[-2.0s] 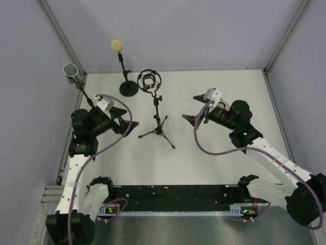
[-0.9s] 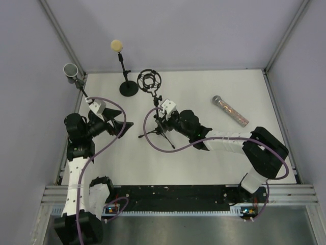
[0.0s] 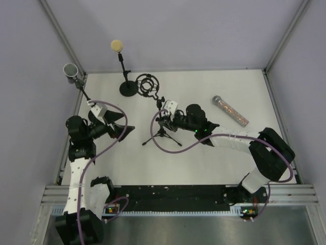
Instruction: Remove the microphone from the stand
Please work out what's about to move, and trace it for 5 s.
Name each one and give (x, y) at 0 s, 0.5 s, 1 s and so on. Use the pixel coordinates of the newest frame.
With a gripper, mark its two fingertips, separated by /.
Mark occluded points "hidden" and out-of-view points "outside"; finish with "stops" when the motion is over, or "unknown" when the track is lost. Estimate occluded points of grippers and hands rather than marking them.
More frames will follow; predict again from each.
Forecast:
black tripod stand with shock mount: (159, 110) (159, 119) (159, 119) (159, 119) (159, 119) (160, 120) (165, 122) (168, 122) stops
robot's left gripper: (124, 115)/(134, 126) (126, 116)/(135, 129) (127, 117)/(135, 130) (126, 116)/(135, 129) (125, 115)/(135, 128) (126, 116)/(135, 129) (145, 117)/(150, 135) (156, 122)/(158, 137) (161, 123)/(162, 135) (165, 125)/(165, 134) (166, 128)/(166, 131)
robot's right gripper: (159, 122)/(160, 119) (160, 133)/(161, 126) (162, 134)/(163, 125) (161, 131)/(162, 124) (159, 131)/(162, 123) (159, 128)/(160, 126) (165, 132)/(165, 130) stops

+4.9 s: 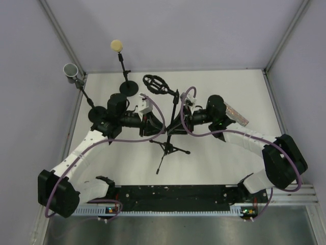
black tripod stand with shock mount: (168, 122) (169, 121) (169, 119) (168, 121) (167, 123) (167, 123) (170, 120) (174, 119) (178, 114) (206, 89) (246, 67)
robot's left gripper: (166, 128)/(166, 132) (166, 127)/(166, 130) (162, 118)/(164, 128) (159, 117)/(162, 133) (163, 124)/(164, 135) (165, 128)/(165, 132) (167, 128)/(168, 131) (167, 124)/(167, 128) (154, 115)/(158, 126) (141, 107)/(150, 122) (131, 115)/(142, 128)
robot's right gripper: (167, 132)/(166, 130) (168, 131)/(167, 128) (168, 129)/(167, 127) (166, 131)/(165, 129) (165, 131)/(165, 130) (165, 131)/(165, 130) (169, 131)/(169, 129) (169, 127)/(169, 125) (172, 118)/(173, 116) (188, 102)/(189, 100) (239, 59)/(241, 59)

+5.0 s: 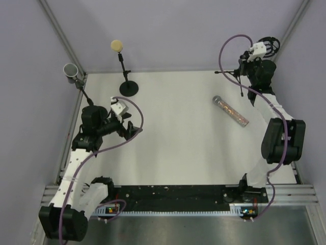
black tripod stand with shock mount: (249, 65) (252, 74) (254, 79) stops
robot's left gripper: (131, 115)/(142, 129) (128, 116)/(139, 128) (129, 116)/(139, 128) (129, 117)/(139, 129) (130, 117)/(139, 130) (130, 118)/(139, 130) (130, 118)/(139, 130) (129, 117)/(139, 129) (124, 112)/(136, 123) (104, 106)/(122, 111) (82, 107)/(102, 105)
robot's right gripper: (240, 59)/(242, 59) (244, 72)/(247, 72) (250, 73)/(252, 73) (250, 73)/(252, 73) (247, 73)/(254, 72) (249, 74)/(253, 73) (250, 73)/(255, 73) (244, 85)/(259, 83) (245, 94)/(263, 90) (218, 102)/(232, 92) (195, 111)/(206, 98)

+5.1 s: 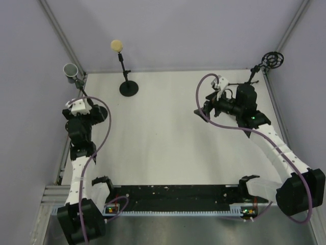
black microphone with silver head: (71, 72) (71, 72) (71, 72) (71, 72) (71, 72) (75, 72) (106, 81) (142, 92) (159, 101) (160, 106) (161, 112)
black round-base microphone stand: (90, 102) (90, 102) (90, 102) (90, 102) (90, 102) (94, 102) (118, 112) (146, 123) (158, 131) (160, 134) (161, 137)
robot's left gripper: (79, 110)/(98, 106) (70, 110)/(88, 104) (70, 101)/(88, 97) (75, 95)/(89, 93) (82, 91)/(86, 91) (88, 91)/(89, 91) (105, 93)/(106, 94) (145, 108)/(146, 109) (168, 127)/(168, 129) (169, 132)/(169, 134) (160, 120)/(162, 135)
robot's right gripper: (194, 111)/(205, 98) (195, 118)/(205, 103) (195, 117)/(205, 103) (196, 117)/(206, 102) (196, 117)/(206, 102) (196, 117)/(206, 102) (196, 118)/(206, 102) (197, 119)/(207, 103) (201, 129)/(207, 110) (202, 135)/(205, 115) (201, 135)/(204, 116)

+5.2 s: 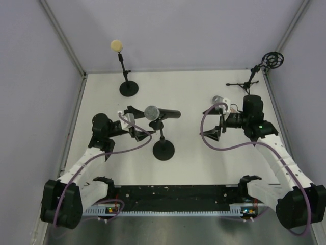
black microphone with silver head: (161, 113) (161, 113) (161, 113) (162, 111) (162, 103) (161, 102) (162, 104) (161, 105) stops
black round-base microphone stand: (162, 138) (162, 138) (162, 138) (162, 137) (160, 132) (161, 131) (161, 133) stops
robot's left gripper: (152, 115)/(156, 131) (146, 108)/(150, 125) (145, 120)/(148, 138) (144, 119)/(148, 136) (140, 109)/(146, 126) (143, 105)/(148, 124) (146, 103)/(152, 120) (151, 106)/(155, 120) (154, 110)/(157, 120) (155, 113)/(156, 119) (154, 113)/(156, 121)
robot's right gripper: (200, 133)/(202, 114) (184, 120)/(184, 99) (170, 124)/(167, 107) (166, 119)/(166, 110) (169, 113)/(171, 105) (168, 113)/(170, 106) (169, 115)/(171, 108) stops

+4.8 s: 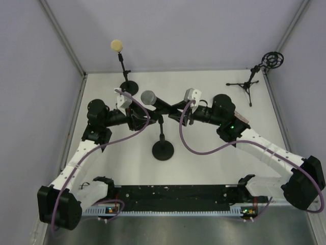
black microphone with silver head: (159, 104) (159, 105) (159, 105) (167, 103) (177, 102) (177, 102) (181, 97) (193, 94) (209, 99) (215, 112) (220, 120)
black round-base microphone stand: (162, 135) (162, 135) (162, 135) (163, 137) (163, 148) (154, 196) (150, 207) stops
robot's left gripper: (154, 113)/(156, 120) (154, 113)/(155, 122) (154, 112)/(156, 124) (153, 111)/(156, 124) (155, 117)/(155, 117) (155, 116)/(155, 116) (154, 119)/(154, 121) (151, 120)/(153, 130) (149, 119)/(151, 131) (146, 118)/(149, 130) (146, 119)/(149, 130)
robot's right gripper: (168, 115)/(171, 107) (168, 116)/(170, 108) (168, 116)/(170, 108) (168, 116)/(170, 108) (169, 115)/(172, 107) (169, 114)/(172, 107) (173, 109)/(176, 102) (190, 99)/(194, 93) (212, 112)/(216, 107) (220, 123)/(223, 118) (224, 129)/(228, 125)

